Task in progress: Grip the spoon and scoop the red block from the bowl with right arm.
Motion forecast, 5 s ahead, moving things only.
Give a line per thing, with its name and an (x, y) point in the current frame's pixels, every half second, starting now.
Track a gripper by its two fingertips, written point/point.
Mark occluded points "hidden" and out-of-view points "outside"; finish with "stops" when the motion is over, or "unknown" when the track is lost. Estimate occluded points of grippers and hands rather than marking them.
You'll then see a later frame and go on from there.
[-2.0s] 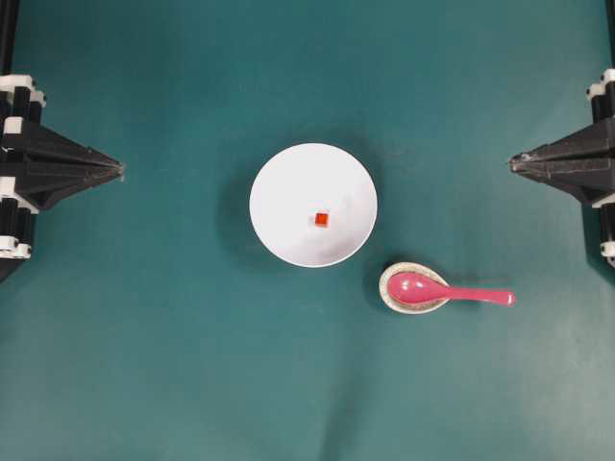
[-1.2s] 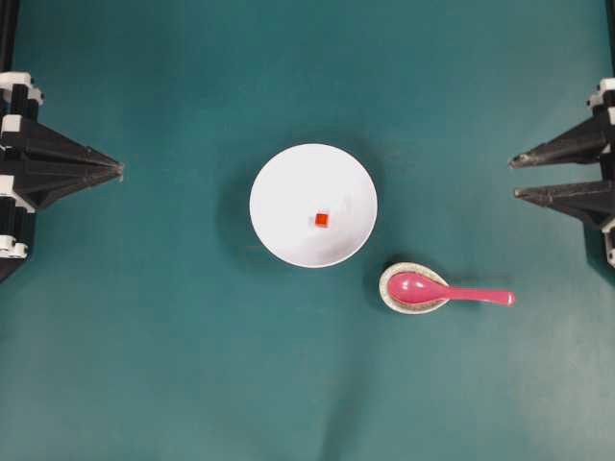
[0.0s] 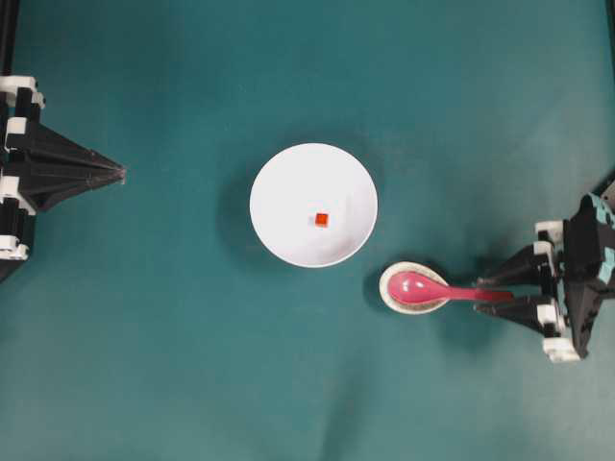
pink spoon: (446, 290) (444, 290) (442, 288) (441, 288) (441, 289) (440, 286) (437, 282) (422, 268) (376, 233) (363, 217) (364, 214)
robot's left gripper: (124, 167)/(123, 176) (125, 169)/(124, 178) (125, 170)/(124, 179) (126, 172)/(125, 180) (126, 172)/(125, 181) (126, 172)/(125, 181) (126, 172)/(125, 181) (127, 173)/(126, 182) (116, 175)/(115, 183) (110, 177)/(109, 185) (105, 177)/(104, 185)
robot's right gripper: (482, 314)/(482, 268) (481, 310)/(483, 264) (478, 305)/(481, 259) (476, 303)/(479, 257) (476, 308)/(479, 262) (477, 304)/(479, 266) (476, 303)/(477, 272) (467, 292)/(468, 261) (421, 249)/(422, 217) (402, 248)/(400, 215) (397, 232)/(409, 207)

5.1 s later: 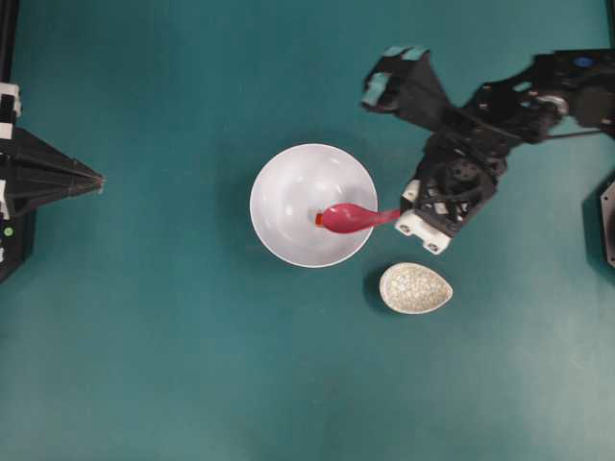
pink spoon: (367, 217) (361, 216) (366, 216) (352, 215) (338, 213) (324, 212) (307, 210) (307, 211) (317, 215) (341, 197) (345, 198)
small red block: (321, 220) (321, 220) (321, 220) (308, 218) (296, 215) (283, 212) (268, 208) (268, 208) (278, 210) (305, 188) (310, 190)
robot's right gripper: (400, 234)/(413, 210) (386, 230)/(400, 203) (390, 230)/(404, 203) (384, 231)/(398, 204) (361, 228)/(375, 202) (345, 230)/(360, 203) (333, 230)/(347, 204) (322, 228)/(337, 201) (340, 235)/(354, 208) (371, 222)/(383, 197) (377, 225)/(389, 200)

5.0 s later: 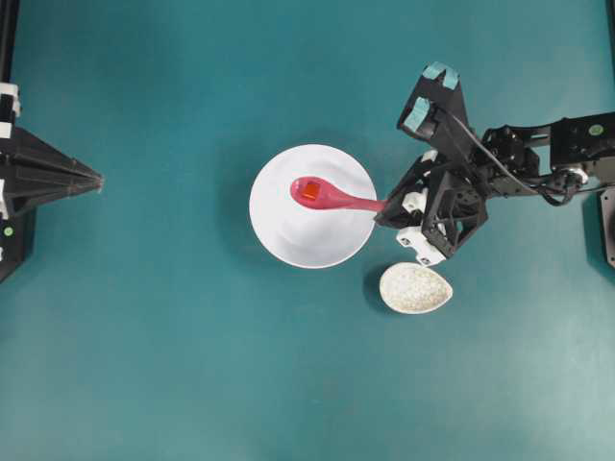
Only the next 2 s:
pink spoon: (345, 198) (342, 187) (339, 181) stops
small red block: (310, 190) (306, 177) (302, 171) stops
robot's right gripper: (377, 225)/(389, 200) (378, 212)/(389, 187) stops

